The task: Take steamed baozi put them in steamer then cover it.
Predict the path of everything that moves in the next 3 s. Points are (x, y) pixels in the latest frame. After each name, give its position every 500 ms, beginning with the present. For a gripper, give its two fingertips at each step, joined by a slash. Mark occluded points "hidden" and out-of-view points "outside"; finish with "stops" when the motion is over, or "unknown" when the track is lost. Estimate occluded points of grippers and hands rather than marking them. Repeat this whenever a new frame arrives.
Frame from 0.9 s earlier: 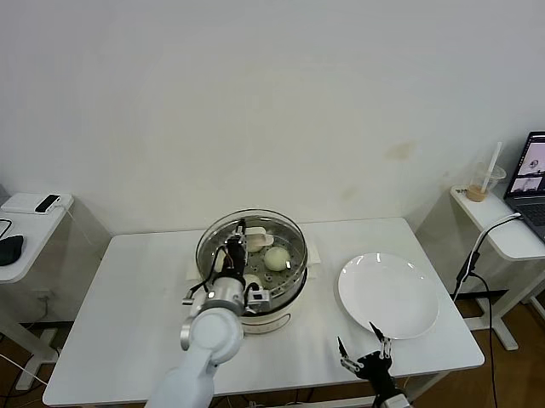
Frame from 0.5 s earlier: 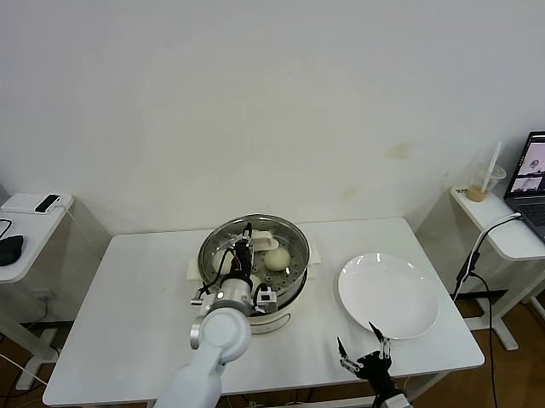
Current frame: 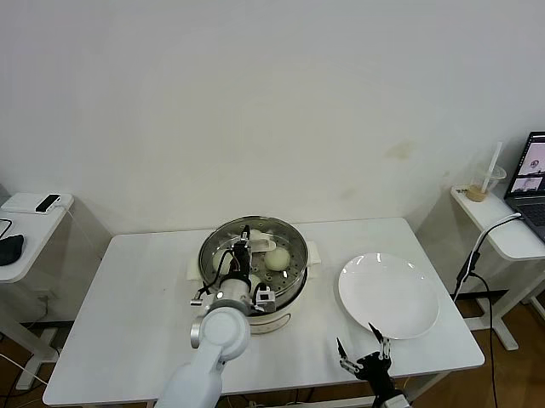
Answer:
robot's left gripper: (247, 225)/(248, 228) (245, 225)/(246, 230) (244, 221)/(249, 241) (231, 232)/(247, 257) (144, 268)/(187, 279) (111, 330)/(155, 323) (114, 357)/(156, 346)
robot's right gripper: (369, 324)/(338, 338) (367, 325)/(337, 338) (367, 326)/(337, 340) (370, 328)/(340, 343) (379, 321)/(348, 335) (386, 320)/(354, 332) (381, 326)/(349, 338)

